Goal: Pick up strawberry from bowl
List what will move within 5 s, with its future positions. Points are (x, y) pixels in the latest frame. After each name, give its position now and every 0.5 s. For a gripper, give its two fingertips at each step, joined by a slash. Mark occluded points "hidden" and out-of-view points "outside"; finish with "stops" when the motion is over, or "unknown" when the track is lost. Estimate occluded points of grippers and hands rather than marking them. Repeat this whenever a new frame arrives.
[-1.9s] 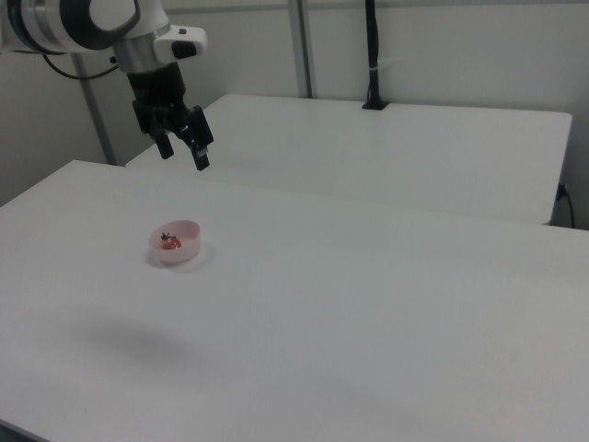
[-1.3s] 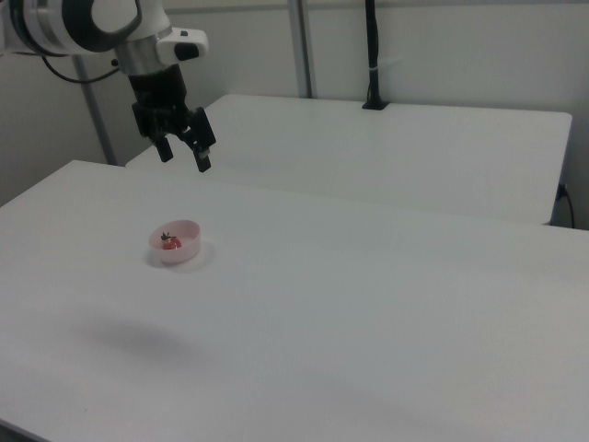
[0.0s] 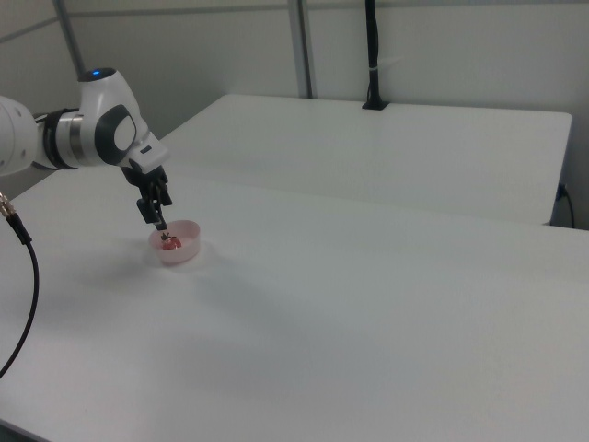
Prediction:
green strawberry leaf cap: (166, 237) (166, 237) hidden hidden hidden (181, 236) hidden hidden hidden hidden (180, 234)
gripper: (162, 228)/(166, 205) (171, 246)/(181, 227) (166, 252)/(175, 234) (171, 247)/(176, 236) (178, 220)/(181, 214) (170, 226)/(173, 215) (170, 249)/(178, 231) (174, 259)/(182, 239) (176, 256)/(179, 249) (174, 255)/(178, 245) (170, 258)/(175, 238)

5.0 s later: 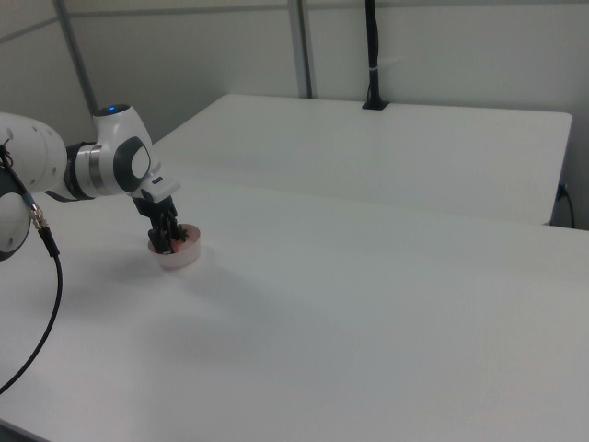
red strawberry: (176, 245) (177, 244) (178, 243) (178, 238) (176, 228) (184, 221) (212, 229) (283, 278) (291, 314) (296, 328) (297, 329)
gripper: (171, 258)/(175, 238) (170, 250)/(171, 239) (173, 248)/(175, 237) (175, 238)/(177, 229) (173, 231)/(174, 222) (175, 214)/(176, 206) (213, 225)/(211, 218) (288, 278)/(280, 272) (290, 309)/(278, 301) (299, 272)/(273, 257) (258, 204)/(233, 186)

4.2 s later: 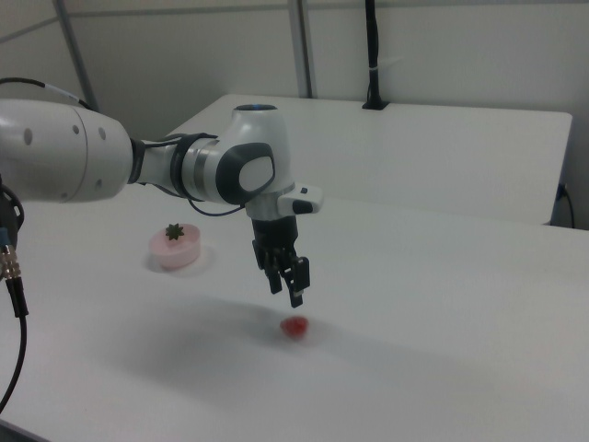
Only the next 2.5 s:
gripper: (295, 304)/(277, 293) (287, 246)/(261, 231) (247, 195)/(221, 177) (223, 182)/(194, 168) (217, 179)/(182, 169) (215, 176)/(180, 166)

